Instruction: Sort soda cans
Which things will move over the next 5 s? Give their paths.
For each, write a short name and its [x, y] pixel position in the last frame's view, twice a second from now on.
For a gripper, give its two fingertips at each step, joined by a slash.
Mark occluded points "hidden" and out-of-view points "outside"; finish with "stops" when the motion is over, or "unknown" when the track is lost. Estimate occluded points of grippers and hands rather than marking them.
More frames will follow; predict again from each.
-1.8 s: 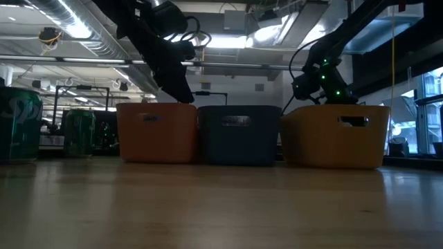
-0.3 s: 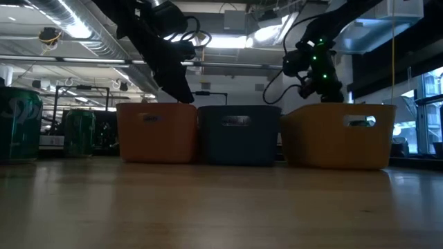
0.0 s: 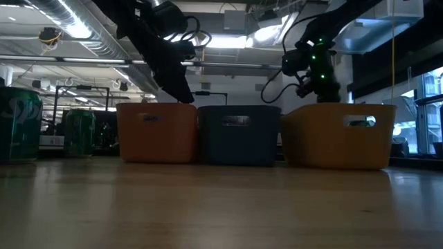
robot's right gripper: [334, 118]/[334, 111] [339, 119]/[339, 108] [349, 122]/[348, 115] [355, 126]/[353, 119] [363, 136]/[357, 130] [366, 133]/[360, 129] [368, 131]/[363, 127] [370, 128]/[366, 124] [364, 133]/[362, 130] [352, 140]/[359, 134] [356, 142]/[367, 135]

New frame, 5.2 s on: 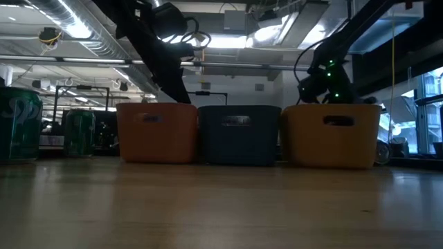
green Sprite can: [374, 152] [376, 152] [374, 152] [378, 152] [386, 152] [390, 152] [393, 152] stops
yellow plastic bin: [331, 136] [329, 133] [327, 131] [331, 129] [339, 126] [337, 132] [336, 135] [335, 133] [335, 131] [341, 126] [352, 118]
robot's right gripper: [358, 143]/[370, 136] [356, 151]/[371, 145] [357, 157]/[371, 149] [362, 157]/[375, 150] [364, 151]/[380, 148] [367, 136]/[384, 133] [367, 142]/[383, 135] [375, 157]/[390, 148] [374, 157]/[389, 148] [371, 160]/[391, 148] [370, 166]/[389, 156]

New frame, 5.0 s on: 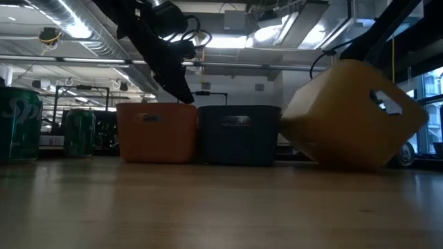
green Sprite can: [395, 152] hidden hidden [361, 84] [304, 74] [276, 68] [264, 98] [195, 118] [179, 119] stops
yellow plastic bin: [352, 118] [348, 129] [348, 133] stops
robot's left gripper: [189, 103]/[192, 101] [189, 103]/[192, 102] [189, 103]/[192, 102] [188, 104]/[191, 102] [204, 92]/[204, 89] [199, 85]/[197, 72] [205, 71]/[209, 41] [162, 93]/[167, 69] [122, 99]/[122, 80] [133, 124]/[137, 115] [149, 110]/[152, 98]
robot's right gripper: [370, 166]/[389, 156] [367, 152]/[382, 145] [367, 127]/[381, 120] [353, 97]/[366, 95] [294, 77]/[301, 88] [259, 67]/[261, 88] [245, 100]/[248, 113] [168, 117]/[187, 129] [153, 122]/[177, 131] [151, 123]/[174, 130] [149, 125]/[172, 133]

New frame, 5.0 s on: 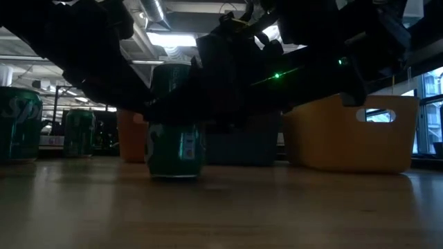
green Sprite can: [176, 121] [178, 121] [180, 122] [181, 121] [183, 120] [184, 120] [188, 118] [193, 117] [196, 102] [193, 47] hidden
robot's left gripper: [149, 110]/[152, 98] [150, 109]/[153, 96] [152, 107]/[154, 95] [133, 69]/[124, 41] [146, 37]/outside [152, 55]/[137, 5] [167, 96]/[156, 69] [205, 123]/[206, 104] [215, 118]/[221, 87] [210, 44]/outside outside
robot's right gripper: [149, 125]/[172, 133] [147, 115]/[169, 128] [146, 117]/[174, 131] [198, 50]/[203, 85] [242, 47]/[237, 80] [245, 57]/[245, 79] [253, 78]/[254, 98] [248, 69]/[249, 94] [251, 66]/[249, 94] outside outside

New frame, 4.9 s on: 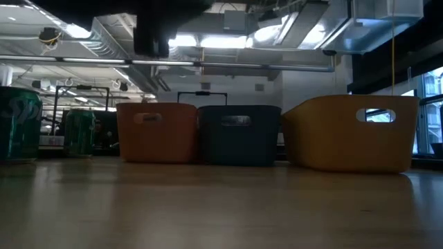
green Sprite can: hidden hidden hidden hidden hidden hidden hidden hidden hidden [259, 14] [288, 33]
robot's left gripper: [209, 1]/outside outside outside [217, 2]/outside [223, 7]/outside [223, 13]/outside outside [222, 15]/outside [220, 13]/outside [185, 2]/outside [169, 18]/outside
robot's right gripper: outside outside outside [167, 4]/outside outside outside outside [179, 3]/outside [180, 12]/outside outside [278, 53]/[286, 52]

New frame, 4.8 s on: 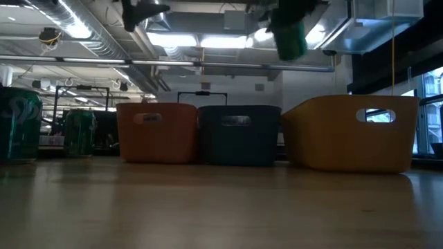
robot's left gripper: [170, 7]/outside [170, 18]/outside [170, 19]/outside [171, 20]/outside [177, 33]/[178, 11] [177, 33]/[177, 10] [177, 32]/[177, 10] [176, 34]/[177, 11] [163, 56]/[175, 41] [144, 68]/[161, 58] [138, 79]/[156, 78]
robot's right gripper: [265, 30]/[272, 24] [283, 86]/[293, 87] [290, 105]/[304, 108] [291, 122]/[306, 125] [289, 132]/[306, 134] [289, 133]/[307, 135] [281, 117]/[298, 121] [285, 87]/[300, 96] [278, 49]/[284, 70] [278, 54]/[285, 76] [279, 56]/[286, 78]

